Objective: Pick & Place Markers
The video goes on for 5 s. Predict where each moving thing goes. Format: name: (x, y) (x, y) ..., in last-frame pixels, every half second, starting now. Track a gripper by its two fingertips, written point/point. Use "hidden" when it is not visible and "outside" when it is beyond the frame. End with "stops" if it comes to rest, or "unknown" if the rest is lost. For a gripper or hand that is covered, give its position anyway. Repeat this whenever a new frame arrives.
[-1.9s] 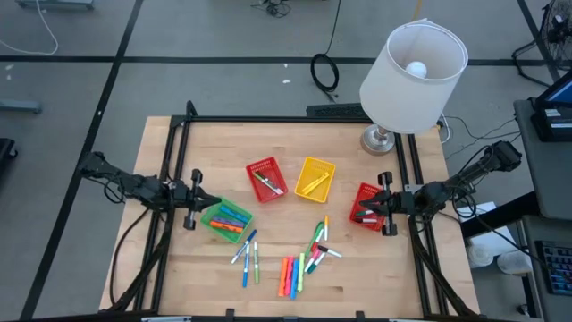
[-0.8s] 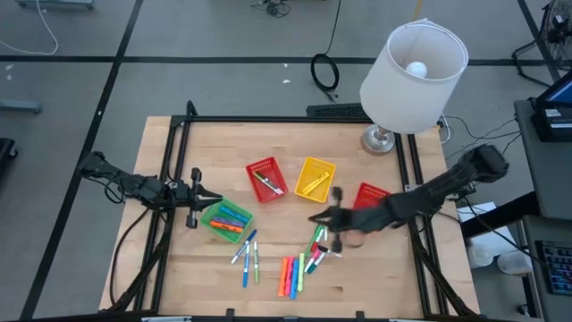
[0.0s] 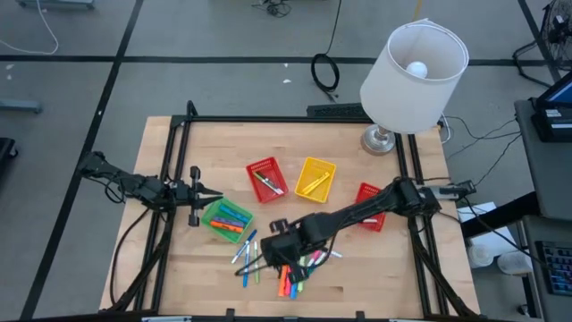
robot's right gripper: (279, 258)/(279, 258) (294, 272)/(290, 266) (303, 275)/(295, 267) (301, 276)/(294, 268) (307, 257)/(304, 249) (314, 238)/(311, 232) (309, 235)/(307, 229) (284, 246)/(282, 241) (262, 264)/(258, 259) (246, 257)/(243, 251) (252, 262)/(247, 258)

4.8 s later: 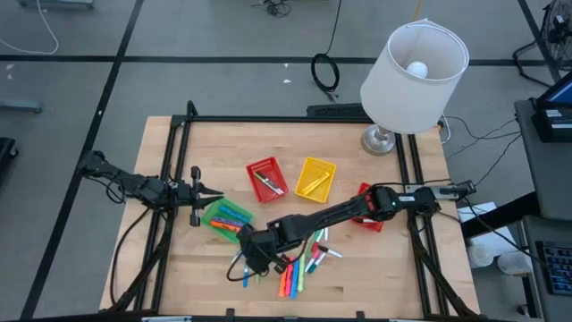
thin light green and white marker: (256, 263) (256, 263) (257, 263) (259, 263) (261, 262) (263, 260) (264, 259) (265, 246) (260, 229) (273, 213) (299, 206)
robot's right gripper: (254, 257)/(250, 252) (253, 268)/(248, 265) (258, 266)/(252, 263) (262, 262)/(256, 259) (272, 257)/(270, 255) (273, 254)/(273, 254) (268, 249)/(267, 249) (264, 253)/(263, 252) (260, 232)/(260, 231) (256, 205)/(255, 203) (275, 194)/(275, 193)

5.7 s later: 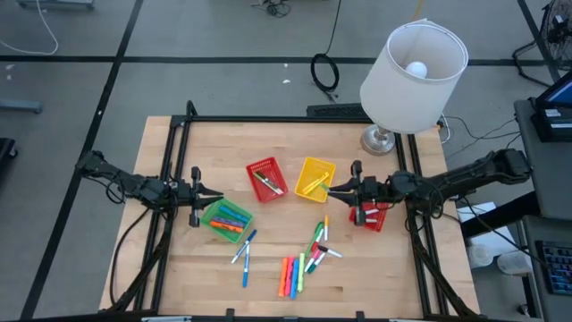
thin light green and white marker: (336, 196) (308, 197) (265, 174) (266, 173) (267, 177) (267, 179) stops
robot's right gripper: (329, 191)/(329, 190) (299, 195)/(299, 194) (261, 171)/(261, 170) (263, 169)/(263, 168) (264, 174)/(265, 173) (264, 175)/(266, 172) (263, 183)/(264, 179) (296, 214)/(296, 213) (319, 230)/(319, 230) (312, 231)/(311, 226) (310, 231)/(308, 226)

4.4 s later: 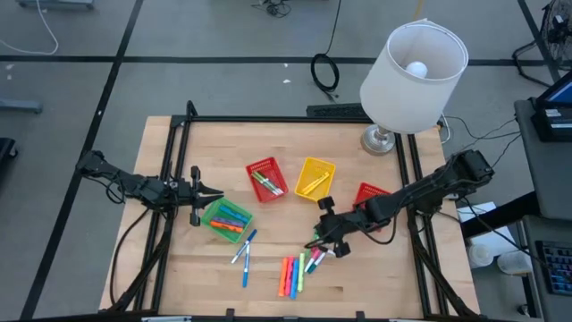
solid green marker: (315, 239) (315, 239) (315, 239) hidden (309, 235) (305, 226) (302, 222) (299, 221) stops
orange highlighter: (283, 276) (283, 276) (283, 276) (281, 277) (264, 284) (254, 288) (259, 286) (265, 284) (271, 282) stops
pink highlighter: (289, 276) (289, 276) (289, 276) (286, 276) (271, 282) (260, 287) (268, 283) (275, 280) stops
blue highlighter: (294, 278) (294, 278) (294, 278) (292, 279) (283, 282) (286, 281) stops
robot's right gripper: (314, 232)/(313, 228) (310, 231)/(309, 225) (313, 233)/(311, 228) (314, 234)/(312, 230) (315, 234)/(312, 230) (312, 226)/(311, 223) (307, 221)/(307, 221) (304, 222)/(304, 222) (302, 226)/(301, 224) (304, 225)/(302, 214) (306, 226)/(305, 222)

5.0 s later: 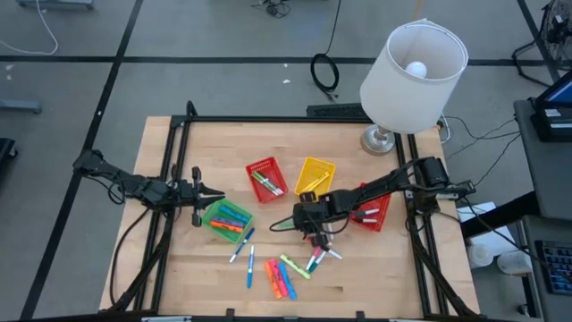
solid green marker: (295, 224) (302, 218) (309, 212) (322, 205) (344, 197) (349, 194) (334, 181) (319, 169) hidden hidden (313, 181)
robot's right gripper: (306, 227)/(305, 222) (304, 222)/(304, 221) (298, 216)/(298, 215) (328, 204)/(328, 202) (350, 193)/(350, 191) (348, 193)/(348, 192) (331, 182)/(331, 181) (325, 165)/(324, 164) (320, 172)/(320, 171) (316, 177)/(315, 175) (316, 169)/(314, 166)

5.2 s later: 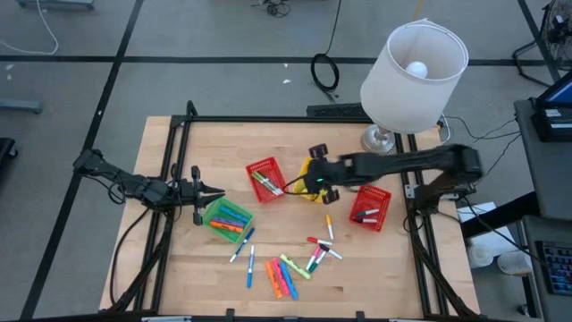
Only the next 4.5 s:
robot's right gripper: (311, 174)/(310, 171) (350, 187)/(350, 187) (354, 196)/(354, 196) (354, 195)/(354, 195) (352, 197)/(352, 197) (352, 196)/(352, 196) (352, 194)/(352, 194) (337, 215)/(337, 215) (328, 238)/(328, 238) (330, 252)/(331, 248)

